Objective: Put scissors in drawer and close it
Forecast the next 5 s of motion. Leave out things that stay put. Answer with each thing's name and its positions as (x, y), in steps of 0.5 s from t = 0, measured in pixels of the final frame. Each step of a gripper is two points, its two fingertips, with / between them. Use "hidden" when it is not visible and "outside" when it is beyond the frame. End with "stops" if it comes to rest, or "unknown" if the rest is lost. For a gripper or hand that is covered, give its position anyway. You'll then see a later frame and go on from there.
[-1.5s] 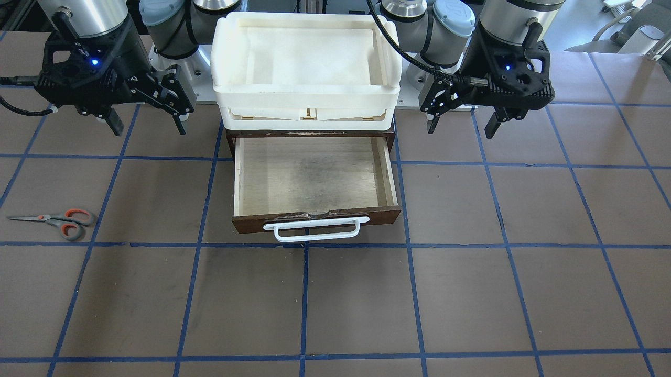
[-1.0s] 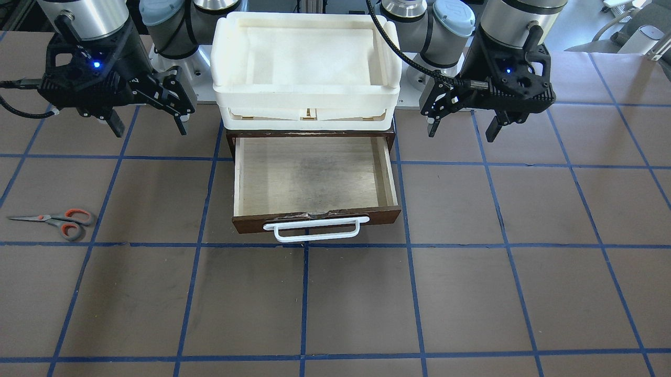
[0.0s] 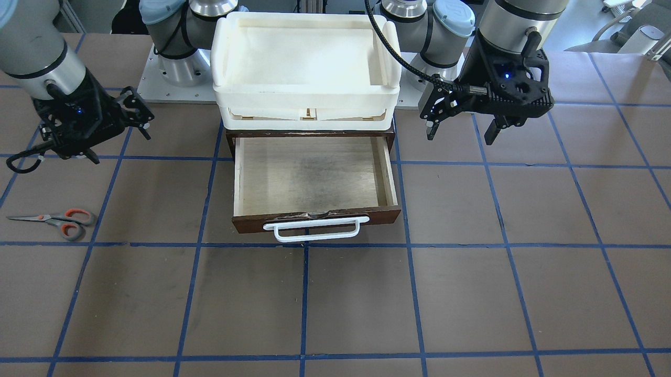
left gripper: (96, 162)/(148, 138) (65, 177)/(106, 147) (34, 192)/(65, 156) (29, 203)/(54, 169) (31, 214)/(51, 183) (32, 222)/(48, 195) (35, 225)/(48, 201) (38, 228)/(47, 208) (40, 227)/(46, 211) (40, 225)/(45, 214) (40, 224)/(43, 216)

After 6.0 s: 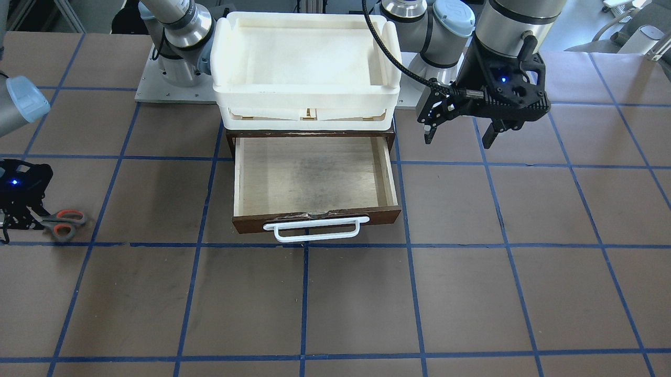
orange and grey scissors: (50, 222) (48, 219) (45, 217) (59, 212) (122, 201) (186, 191) (235, 181) (275, 177) (308, 180) (318, 180) (320, 181)
left gripper: (32, 225)/(36, 218) (29, 223)/(32, 216) (26, 221)/(29, 213) (39, 216)/(42, 209) (103, 206)/(105, 198) (167, 195)/(168, 188) (219, 186)/(220, 178) (264, 181)/(264, 174) (302, 184)/(302, 176) (314, 185)/(314, 178) (317, 186)/(317, 179)

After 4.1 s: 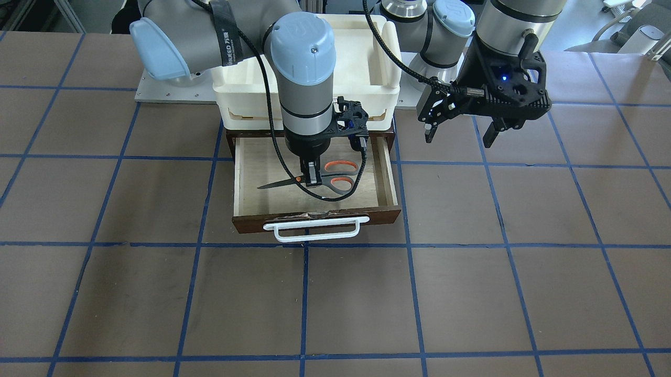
left gripper: (311, 184)/(311, 177) (315, 185)/(315, 178) (317, 187)/(317, 180) (317, 189)/(317, 182) (309, 191)/(310, 182) (298, 192)/(301, 180) (288, 194)/(292, 178) (218, 180)/(235, 170) (175, 165)/(211, 148) (157, 151)/(212, 123) (150, 144)/(210, 125)
right gripper: (428, 142)/(488, 147) (429, 143)/(488, 147) (429, 143)/(488, 148) (429, 143)/(488, 148) (430, 144)/(489, 148) (433, 145)/(491, 150) (435, 147)/(494, 151) (427, 183)/(490, 188) (398, 227)/(459, 235) (359, 266)/(413, 279) (341, 267)/(393, 279)

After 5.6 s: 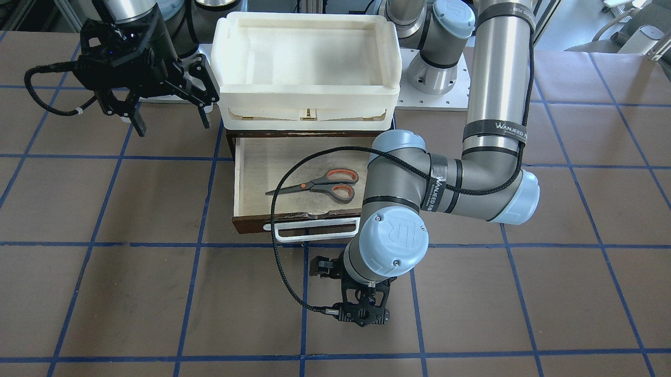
orange and grey scissors: (319, 186) (319, 186) (319, 186) (319, 185) (319, 182) (319, 179) (319, 177) (319, 175) (319, 173) (319, 171) (319, 165)
wooden drawer with white handle: (315, 184) (315, 184) (315, 184) (315, 183) (314, 180) (314, 177) (313, 174) (313, 173) (313, 171) (312, 168) (312, 162)
left gripper: (142, 135)/(207, 127) (140, 128)/(203, 124) (139, 122)/(201, 121) stops
right gripper: (318, 268)/(367, 279) (318, 257)/(369, 265) (318, 247)/(370, 253) (318, 240)/(370, 244) (318, 236)/(370, 240) (318, 232)/(369, 236) (318, 229)/(369, 232) (320, 227)/(371, 230) (320, 224)/(371, 227) (320, 220)/(371, 223) (320, 212)/(372, 215)

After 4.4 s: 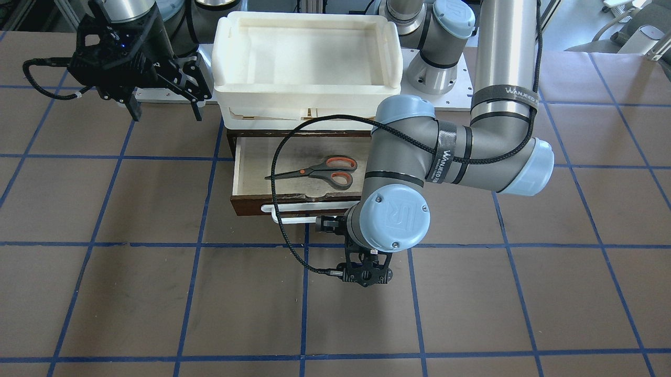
orange and grey scissors: (319, 172) (319, 166) (319, 160) (319, 155) (319, 150) (319, 144) (319, 140) hidden hidden hidden hidden
wooden drawer with white handle: (312, 170) (312, 164) (312, 158) (312, 153) (312, 148) (311, 144) (311, 139) (310, 134) stops
right gripper: (320, 222)/(371, 225) (320, 214)/(372, 217) (321, 206)/(372, 209) (320, 199)/(371, 202) (320, 193)/(370, 195) (319, 186)/(368, 189) (317, 180)/(365, 182) (313, 175)/(360, 177) (312, 167)/(356, 169) (319, 173)/(366, 176) (326, 179)/(377, 183)

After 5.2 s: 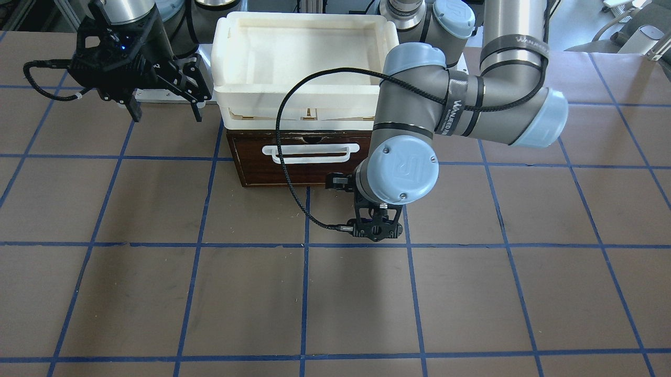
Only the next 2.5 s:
right gripper: (329, 182)/(382, 186) (370, 197)/(425, 200) (389, 184)/(445, 184) (406, 167)/(463, 165) (416, 156)/(473, 154) (416, 155)/(473, 153)

